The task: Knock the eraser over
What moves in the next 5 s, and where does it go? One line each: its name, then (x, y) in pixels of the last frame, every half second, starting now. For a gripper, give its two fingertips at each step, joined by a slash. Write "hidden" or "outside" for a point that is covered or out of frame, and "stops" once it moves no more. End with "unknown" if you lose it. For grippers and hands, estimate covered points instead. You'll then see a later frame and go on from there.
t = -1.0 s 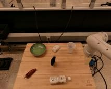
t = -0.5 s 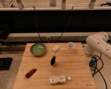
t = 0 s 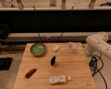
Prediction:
robot's right gripper: (86, 64)/(82, 52) (86, 64)/(82, 52) (83, 66)/(79, 54) (80, 67)/(76, 55) (78, 68)/(73, 56) (77, 68)/(72, 56) (76, 68)/(71, 57) (74, 67)/(70, 59) (70, 64)/(69, 63) (66, 64)/(66, 64) (62, 64)/(62, 64)

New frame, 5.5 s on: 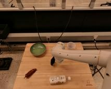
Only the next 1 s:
black eraser: (53, 61) (50, 60) (47, 59)
robot's right gripper: (59, 64)/(59, 63) (55, 63)/(54, 62) (52, 61)/(52, 60)

